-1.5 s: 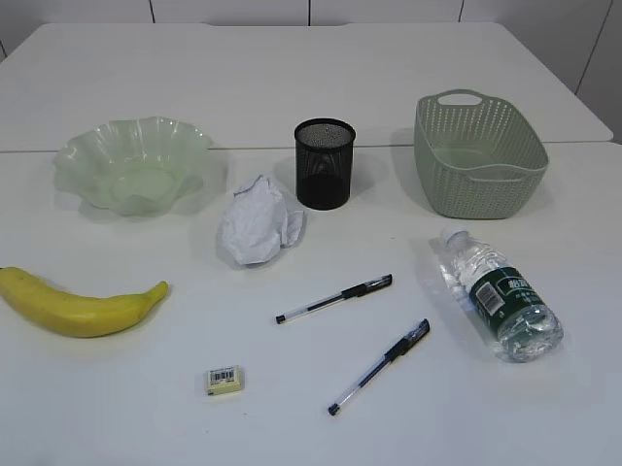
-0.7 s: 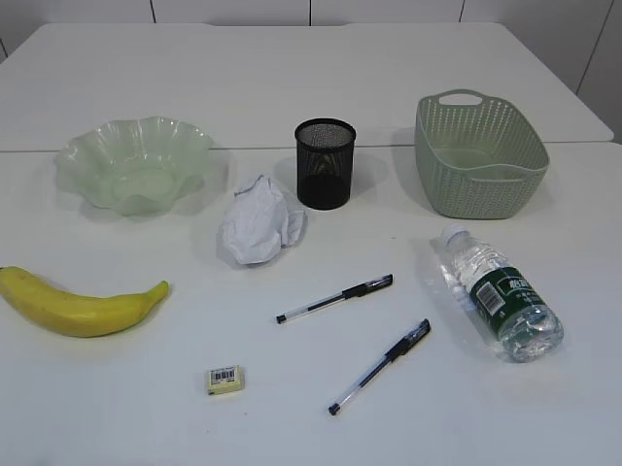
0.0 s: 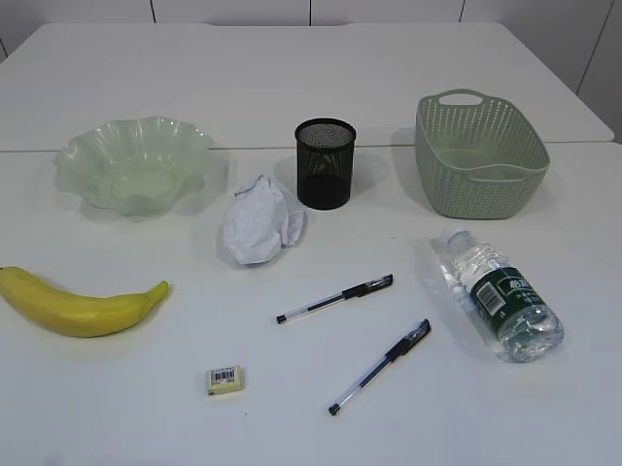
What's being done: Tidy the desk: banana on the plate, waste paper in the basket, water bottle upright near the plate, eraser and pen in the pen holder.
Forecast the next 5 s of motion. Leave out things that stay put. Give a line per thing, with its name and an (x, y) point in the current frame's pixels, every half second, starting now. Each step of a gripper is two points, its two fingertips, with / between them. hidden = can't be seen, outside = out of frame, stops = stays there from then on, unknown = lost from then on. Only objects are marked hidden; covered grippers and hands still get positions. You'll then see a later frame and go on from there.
robot's right gripper: outside outside outside outside outside outside outside outside outside (618, 222)/outside (566, 224)/(609, 225)

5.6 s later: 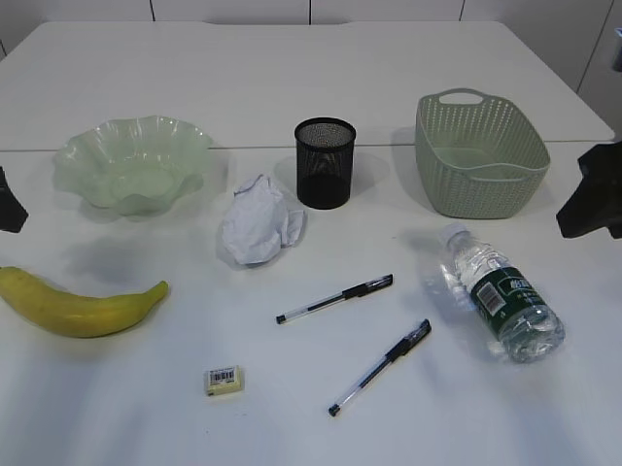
yellow banana: (80, 310) (80, 310) (80, 310) (80, 310) (80, 310) (80, 310) (78, 310) (76, 311) (76, 300) (78, 277) (78, 240)
robot's left gripper: outside/(15, 223) (10, 207)/(34, 236) (27, 209)/(36, 247) (67, 254)/(62, 294) (82, 286)/(69, 328) (91, 292)/(79, 332) (92, 297)/(81, 335) (91, 310)/(84, 335) (93, 308)/(93, 330) (107, 258)/(114, 277) (107, 238)/(122, 252)
robot's right gripper: (565, 230)/(607, 230) (562, 231)/(604, 231) (561, 231)/(603, 231) (557, 230)/(599, 231) (557, 230)/(599, 231) (558, 231)/(599, 232) (558, 232)/(599, 233) (558, 232)/(599, 233) (558, 232)/(599, 233) (557, 233)/(598, 234) (556, 236)/(597, 238)

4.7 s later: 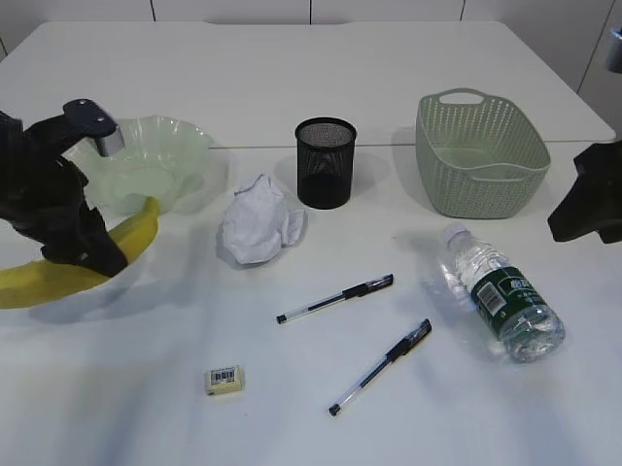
yellow banana: (78, 266) (79, 220) (81, 185) (84, 167) (97, 158) (112, 152) (120, 151) (132, 160) (144, 168) stops
robot's left gripper: (107, 251)/(118, 267) (107, 227)/(122, 242) (104, 162)/(121, 175) (110, 146)/(127, 158) (130, 131)/(147, 142) (142, 136)/(159, 146) (146, 126)/(163, 136) (145, 126)/(163, 137) (138, 131)/(161, 146) (125, 127)/(149, 142) (106, 140)/(136, 148)
robot's right gripper: (556, 234)/(598, 235) (556, 239)/(597, 240) (556, 241)/(598, 243) (556, 241)/(598, 243) (556, 241)/(598, 243) (557, 243)/(598, 245) stops

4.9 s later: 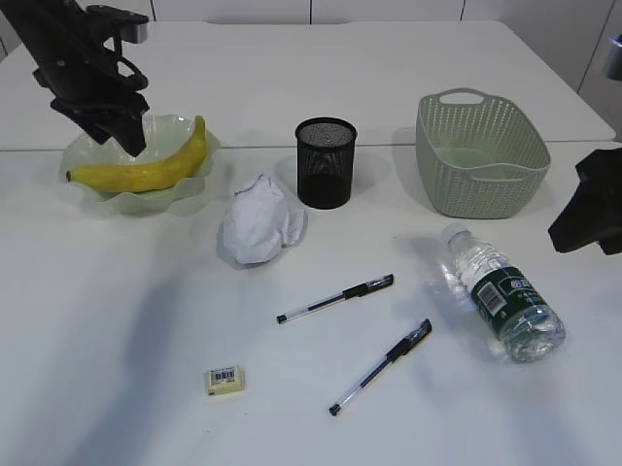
robot's left gripper: (108, 140)/(137, 149) (95, 129)/(130, 132) (43, 142)/(82, 147) (2, 196)/(44, 203) outside (11, 211)/(53, 211) (135, 221)/(171, 227) (172, 224)/(206, 229) (206, 220)/(241, 222) (233, 204)/(269, 204) (244, 182)/(283, 184)
robot's right gripper: (558, 245)/(599, 247) (562, 257)/(603, 259) (567, 271)/(608, 272) (569, 276)/(610, 277) (571, 279)/(612, 280) (569, 278)/(610, 280) (564, 276)/(605, 279) stops

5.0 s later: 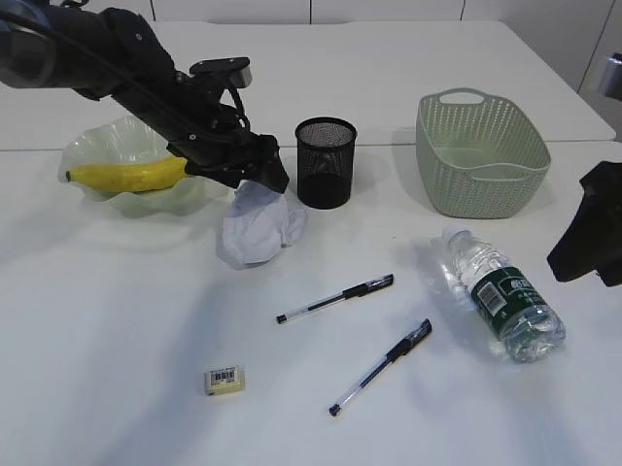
crumpled white paper: (260, 221) (260, 223) (260, 228) (259, 228) (260, 211) (272, 186) (293, 141) (322, 130) (349, 110) (374, 99) (393, 100)
robot's left gripper: (244, 182)/(283, 184) (242, 184)/(278, 189) (239, 208)/(274, 214) (249, 217)/(261, 219) (257, 193)/(258, 193) (280, 191)/(280, 191) (289, 130)/(290, 129) (319, 121)/(319, 120) (344, 97)/(344, 97) (371, 87)/(372, 87) (396, 93)/(397, 92)
robot's right gripper: (559, 275)/(600, 279) (558, 275)/(599, 279) (558, 276)/(599, 280) (558, 275)/(599, 280) (554, 274)/(594, 278) (496, 226)/(528, 234) (458, 178)/(476, 175) (444, 132)/(461, 123) (427, 133)/(444, 127) (409, 128)/(425, 123) (405, 119)/(416, 115)

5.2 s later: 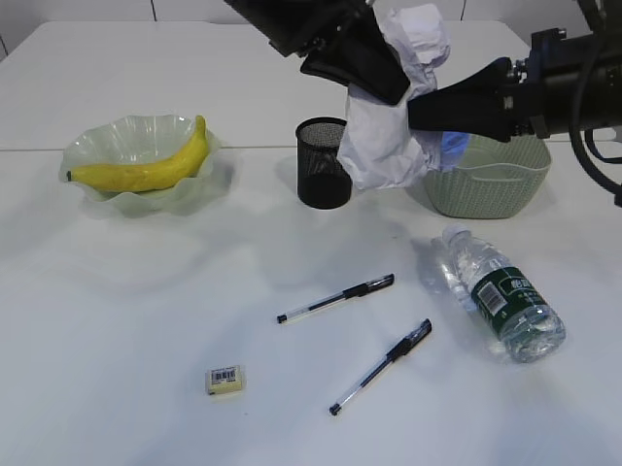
crumpled white paper: (398, 102) (398, 102) (398, 105) (417, 107) (436, 110) (469, 97) (505, 79) (506, 76) (503, 78) (495, 84) (489, 85)
robot's left gripper: (398, 91)/(399, 91) (398, 92)/(401, 91) (373, 104)/(404, 101) (276, 80)/(309, 93) (205, 49)/(243, 68) (154, 47)/(195, 67) (76, 78)/(122, 91) (42, 112)/(90, 124) outside/(36, 160) outside outside
robot's right gripper: (406, 119)/(412, 117) (407, 121)/(407, 121) (407, 126)/(407, 126) (418, 145)/(418, 145) (439, 136)/(439, 136) (471, 116)/(471, 116) (510, 99)/(510, 99) (511, 100)/(511, 100) (502, 95)/(502, 95) (500, 98)/(501, 98) (487, 98)/(518, 93)

